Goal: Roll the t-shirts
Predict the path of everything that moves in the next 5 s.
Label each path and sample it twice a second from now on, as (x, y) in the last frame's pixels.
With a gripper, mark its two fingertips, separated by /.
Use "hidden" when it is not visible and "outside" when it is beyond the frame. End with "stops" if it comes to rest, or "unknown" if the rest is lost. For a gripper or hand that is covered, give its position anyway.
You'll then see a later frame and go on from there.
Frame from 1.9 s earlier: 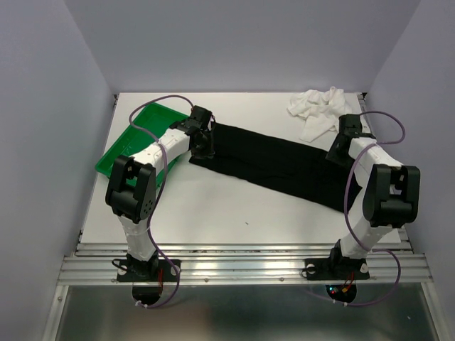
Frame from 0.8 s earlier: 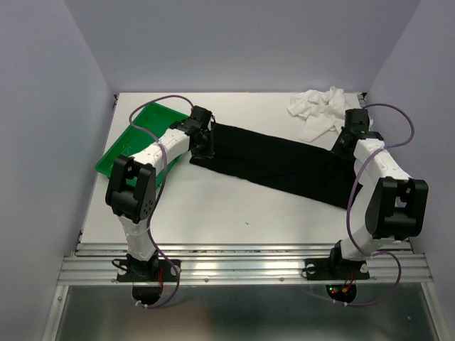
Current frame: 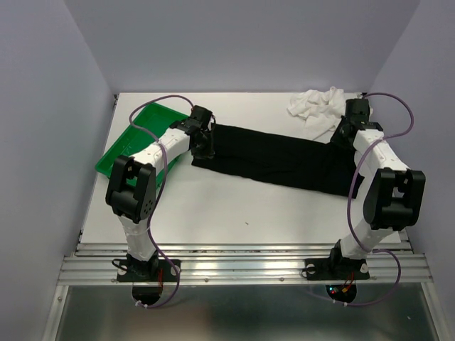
robot's left gripper: (207, 157)/(212, 157) (233, 138)/(237, 137) (233, 152)/(237, 151) (233, 152)/(237, 152) (233, 152)/(237, 152) (232, 153)/(236, 153) (228, 151)/(233, 151) (232, 154)/(237, 154) (270, 172)/(275, 172) (260, 174)/(264, 175) (259, 174)/(264, 174)
robot's right gripper: (337, 143)/(337, 143) (336, 143)/(336, 143) (336, 139)/(336, 139) (335, 130)/(335, 130) (332, 139)/(332, 139) (327, 138)/(340, 146) (325, 171)/(326, 171) (322, 165)/(322, 165) (303, 181)/(303, 181) (321, 183)/(321, 183) (343, 192)/(343, 192)

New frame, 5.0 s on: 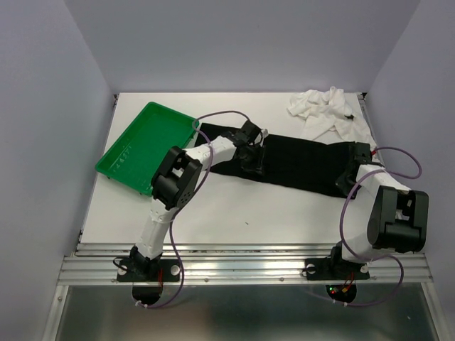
black t-shirt: (274, 160) (274, 160) (274, 160) (250, 180) (239, 182) (232, 177) (229, 175) (229, 175) (232, 168) (242, 158) (242, 158)
robot's left gripper: (259, 174)/(264, 174) (230, 141)/(235, 141) (223, 148)/(228, 148) (209, 196)/(215, 197) (212, 216)/(219, 216) (224, 185)/(231, 186) (220, 176)/(228, 176) (202, 179)/(210, 179) (199, 185)/(207, 184) (210, 183)/(218, 182) (204, 193)/(211, 192)
robot's right gripper: (343, 192)/(343, 192) (343, 175)/(344, 176) (332, 188)/(333, 188) (316, 173)/(316, 173) (278, 149)/(278, 149) (260, 123)/(263, 124) (267, 138)/(273, 140) (245, 199)/(256, 201) (259, 191)/(259, 191) (268, 168)/(277, 170) (257, 196)/(272, 197)

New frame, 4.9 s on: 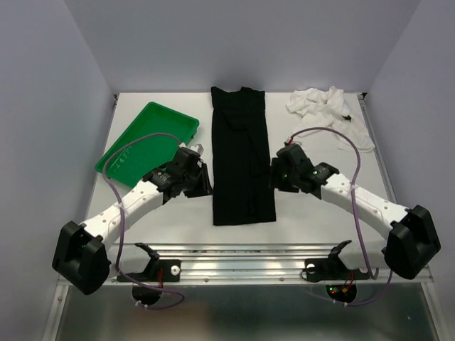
robot's left gripper: (206, 193)/(213, 192) (201, 193)/(209, 192) (202, 193)/(209, 192) (202, 194)/(209, 192) (203, 196)/(210, 195) (203, 196)/(210, 194) (205, 192)/(211, 190) (203, 194)/(210, 192) (201, 204)/(213, 202) (205, 219)/(214, 217) (209, 222)/(214, 220)
robot's right gripper: (267, 184)/(281, 186) (252, 216)/(262, 216) (251, 211)/(258, 211) (255, 210)/(255, 210) (256, 215)/(256, 215) (255, 217)/(261, 216) (260, 211)/(260, 211) (253, 214)/(253, 214) (255, 212)/(255, 212) (271, 218)/(281, 220) (268, 220)/(275, 221)

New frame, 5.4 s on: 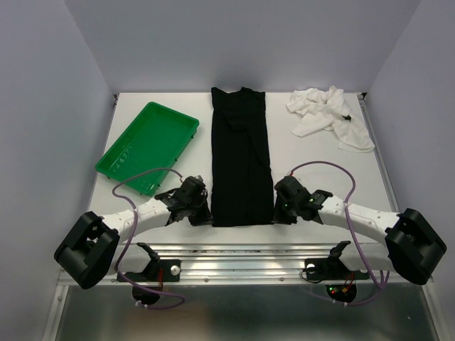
black t-shirt: (241, 159) (241, 155) (241, 152) (241, 148) stops
robot's left gripper: (214, 221)/(214, 221) (216, 214)/(216, 214) (219, 200)/(219, 200) (218, 194)/(218, 194) (220, 187)/(220, 187) (207, 184)/(218, 179) (222, 185)/(222, 185) (225, 183)/(225, 183) (224, 180)/(224, 180) stops
robot's right gripper: (271, 220)/(272, 220) (271, 213)/(271, 213) (272, 195)/(272, 195) (274, 189)/(274, 189) (275, 185)/(275, 185) (270, 174)/(278, 176) (277, 189)/(278, 190) (268, 187)/(271, 187) (263, 178)/(267, 179) (267, 186)/(271, 187) (273, 184)/(273, 184)

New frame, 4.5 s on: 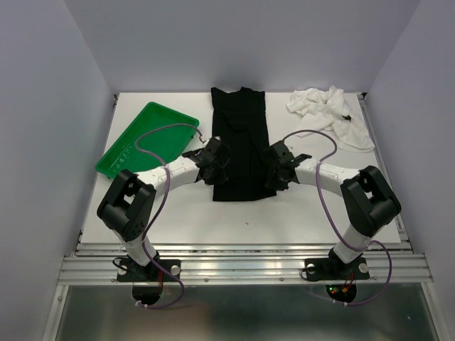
robot's left gripper: (222, 182)/(222, 182) (221, 182)/(221, 182) (220, 185)/(220, 185) (219, 186)/(219, 186) (219, 173)/(219, 173) (219, 185)/(219, 185) (214, 178)/(215, 178) (204, 204)/(219, 199) (211, 203)/(220, 199) (220, 199)/(220, 199) (217, 205)/(217, 205)
robot's right gripper: (268, 187)/(271, 188) (273, 184)/(273, 184) (277, 194)/(277, 194) (277, 193)/(277, 193) (276, 180)/(277, 180) (274, 187)/(274, 187) (272, 180)/(277, 181) (274, 194)/(288, 201) (272, 195)/(277, 199) (274, 197)/(274, 197) (277, 202)/(277, 202)

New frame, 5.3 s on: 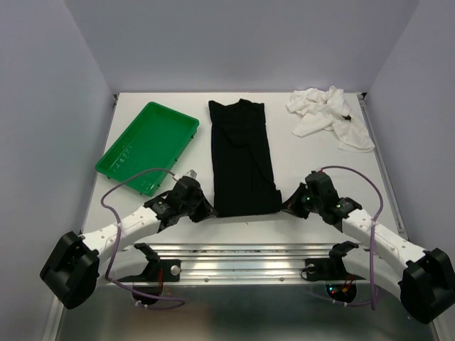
robot's left gripper: (216, 212)/(216, 212) (213, 213)/(213, 213) (208, 213)/(212, 211) (217, 209)/(217, 209) (218, 204)/(218, 204) (220, 203)/(220, 203) (220, 205)/(220, 205) (222, 206)/(222, 206) (214, 200)/(214, 200) (211, 205)/(211, 205) (201, 215)/(211, 210)
robot's right gripper: (280, 207)/(280, 207) (280, 208)/(280, 208) (282, 204)/(284, 205) (268, 210)/(268, 210) (265, 204)/(265, 204) (250, 204)/(250, 204) (251, 199)/(251, 199) (245, 207)/(245, 207) (258, 202)/(258, 202) (266, 208)/(267, 208) (269, 210)/(284, 216)

